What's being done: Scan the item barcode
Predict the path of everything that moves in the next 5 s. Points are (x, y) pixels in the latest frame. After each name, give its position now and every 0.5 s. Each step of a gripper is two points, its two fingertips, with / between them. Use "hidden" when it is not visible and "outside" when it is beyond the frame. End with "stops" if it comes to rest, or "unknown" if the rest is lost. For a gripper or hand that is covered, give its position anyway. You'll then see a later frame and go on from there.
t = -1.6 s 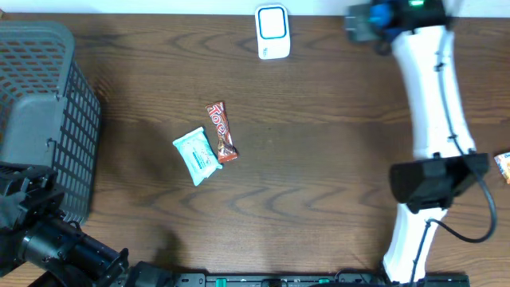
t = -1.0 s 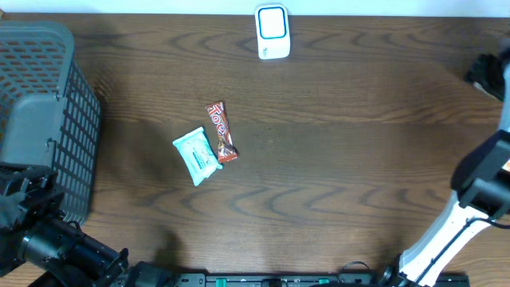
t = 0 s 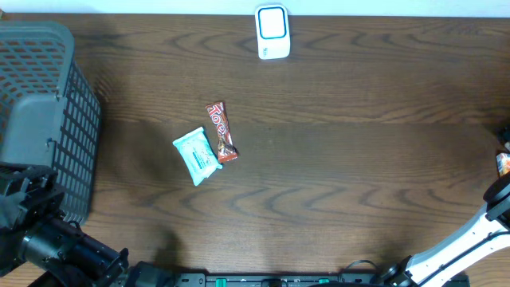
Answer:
red candy bar: (222, 132) (222, 132) (222, 132) (222, 132) (222, 132) (222, 132) (222, 132) (222, 131) (229, 136) (230, 142) (229, 143)
dark packet with red marking: (508, 137) hidden hidden (508, 148) stops
small orange and white packet: (504, 167) hidden hidden (501, 178) stops
robot's right gripper: outside outside (363, 68)/(392, 88) (273, 134)/(309, 120) (255, 167)/(280, 143) (236, 181)/(250, 150) (230, 175)/(235, 141) (231, 160)/(232, 140) (246, 157)/(246, 157) (238, 151)/(238, 151) (230, 156)/(254, 136)

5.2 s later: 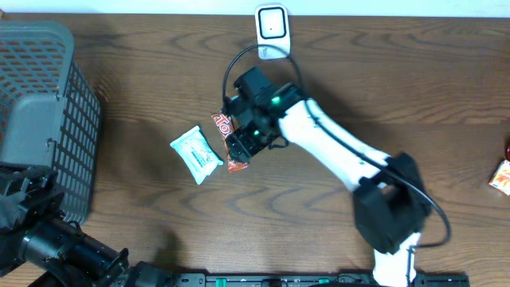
red candy bar: (229, 143) (229, 143) (229, 143) (229, 145) (230, 151) (248, 140) (262, 146) (273, 151) (269, 152) stops
robot's right gripper: (230, 158)/(250, 143) (231, 163)/(240, 156) (227, 163)/(251, 147) (237, 155)/(239, 153) (230, 167)/(231, 167) (253, 154)/(253, 154) (266, 164)/(267, 165) (286, 149)/(299, 166) (281, 126)/(303, 150) (253, 140)/(268, 151) (269, 149)/(269, 149)

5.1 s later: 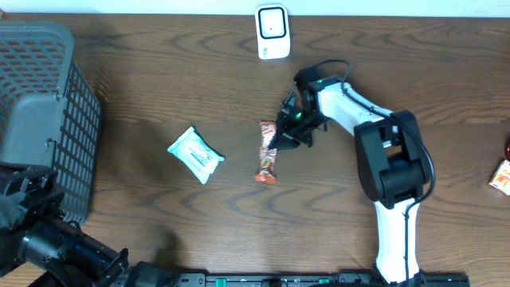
red candy bar: (267, 152) (327, 137) (310, 147) (294, 158) (289, 163) (291, 165) (293, 168) (295, 170) stops
robot's right gripper: (274, 147)/(274, 147) (329, 123)/(329, 123) (300, 144)/(300, 144) (264, 168)/(280, 161) (287, 130)/(287, 130) (275, 151)/(275, 151) (268, 150)/(268, 150) (270, 145)/(270, 145) (284, 161)/(284, 161) (277, 140)/(277, 140) (281, 161)/(281, 161)

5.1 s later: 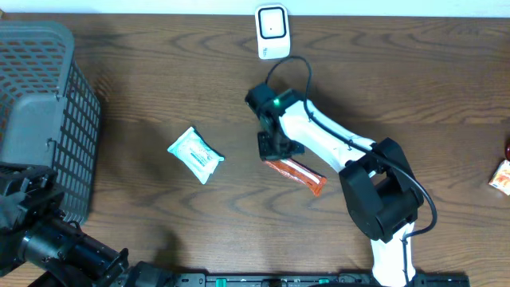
red candy bar: (296, 173) (298, 175) (300, 178) (302, 180) (304, 177) (306, 175) (307, 171) (307, 171) (307, 171) (306, 171) (303, 171)
robot's right gripper: (277, 156)/(277, 156) (273, 158)/(273, 158) (290, 156)/(290, 156) (302, 176)/(302, 176) (281, 184)/(281, 184) (284, 141)/(284, 141) (275, 148)/(313, 146) (297, 166)/(330, 168) (296, 169)/(323, 173) (289, 181)/(312, 191) (291, 175)/(310, 189)

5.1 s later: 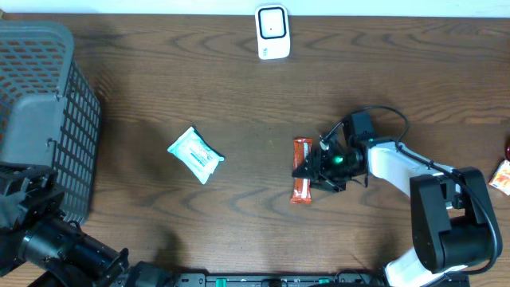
red candy bar: (302, 171) (308, 161) (319, 147) (324, 143) (312, 136) (293, 65) hidden hidden (295, 22) (293, 25) (289, 31)
robot's right gripper: (295, 177)/(308, 186) (300, 174)/(300, 174) (317, 149)/(317, 149) (320, 157)/(320, 157) (310, 146)/(310, 146) (296, 81)/(296, 81) (309, 25)/(309, 25) (306, 16)/(306, 16) (301, 20)/(301, 20) (299, 28)/(299, 28) (291, 40)/(291, 40)

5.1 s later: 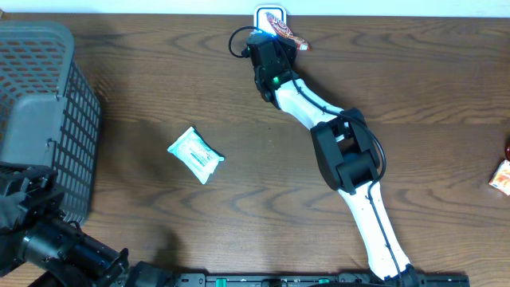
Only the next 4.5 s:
red candy bar: (288, 32) (321, 23) hidden (481, 151) (488, 155) stops
robot's right gripper: (291, 40)/(291, 40) (303, 27)/(303, 27) (424, 48)/(424, 48) (482, 132)/(482, 132) (474, 121)/outside (372, 59)/(403, 78) (243, 112)/(276, 116) (206, 153)/(239, 158) (196, 165)/(228, 172) (201, 165)/(206, 167)

